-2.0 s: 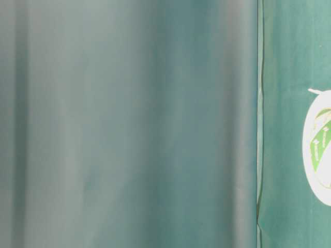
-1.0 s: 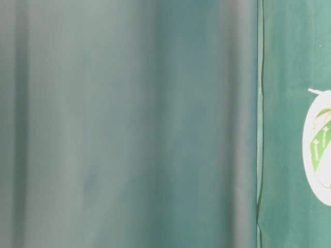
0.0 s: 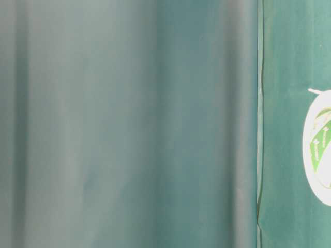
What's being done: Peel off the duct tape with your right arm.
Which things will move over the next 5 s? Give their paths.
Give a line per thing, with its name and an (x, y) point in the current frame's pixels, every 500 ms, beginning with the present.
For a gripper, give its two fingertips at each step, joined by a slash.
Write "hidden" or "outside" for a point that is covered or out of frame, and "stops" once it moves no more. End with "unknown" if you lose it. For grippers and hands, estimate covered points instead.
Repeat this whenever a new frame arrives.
white duct tape roll: (321, 148) (321, 148) (321, 148) (321, 148) (321, 148) (321, 148) (321, 148) (321, 148) (321, 148) (320, 148) (297, 168)
left gripper: outside (142, 231)/(139, 229) (162, 191)/(159, 185) (186, 156)/(181, 144) (232, 156)/(218, 141) (286, 168)/(265, 146) (308, 172)/(297, 148) (330, 177)/(329, 150) outside outside outside

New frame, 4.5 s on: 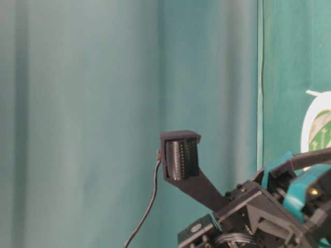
white duct tape roll: (320, 148) (296, 168) (273, 188) (220, 199) (206, 192) (209, 194) (216, 199) (223, 204) (227, 207) (230, 208) (233, 210)
left gripper: outside outside (291, 203)/(274, 195) (238, 222)/(223, 209) (230, 235)/(214, 217) (233, 241)/(217, 224) (240, 244)/(224, 230) (247, 247)/(230, 237) (251, 247)/(234, 239) (255, 247)/(237, 241) (258, 247)/(241, 245)
right gripper: outside outside outside outside outside outside outside (213, 114)/(193, 123) (219, 127)/(195, 136) (222, 137)/(199, 143) (222, 140)/(209, 143)

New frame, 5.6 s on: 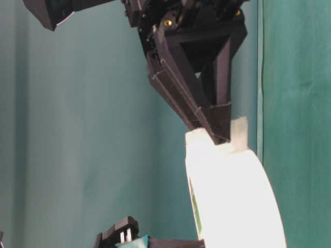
white duct tape roll: (235, 211) (235, 210) (235, 209) (235, 211) (243, 214) (245, 216) (247, 217) (239, 211) (235, 206) (236, 208) (242, 212)
left gripper: (260, 247)/(243, 246) (260, 247)/(243, 246) (260, 247)/(243, 244) (262, 247)/(246, 246) outside outside outside (264, 245)/(250, 234) (258, 238)/(244, 227) (254, 233)/(241, 224) (252, 230)/(241, 222)
right gripper: (222, 143)/(215, 143) (223, 141)/(216, 141) (224, 140)/(218, 140) (219, 145)/(213, 145) (219, 145)/(214, 145) (221, 147)/(215, 147) (234, 163)/(227, 162) (243, 174)/(236, 172) (245, 180)/(238, 178) (245, 189)/(237, 187) (252, 193)/(244, 191)

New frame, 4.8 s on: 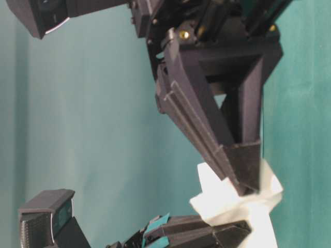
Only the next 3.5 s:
white duct tape roll: (240, 211) (244, 214) (245, 226) (251, 233) (254, 235) (271, 237) (289, 238) (299, 239)
left gripper: (250, 227)/(239, 220) (254, 234)/(243, 226) (256, 247)/(245, 247) outside outside outside outside outside
right gripper: (249, 194)/(241, 192) (257, 192)/(249, 190) (251, 159)/(244, 158) (251, 149)/(244, 149) (250, 139)/(241, 141) (259, 128)/(239, 139) (267, 116)/(236, 137) (273, 110)/(234, 136)

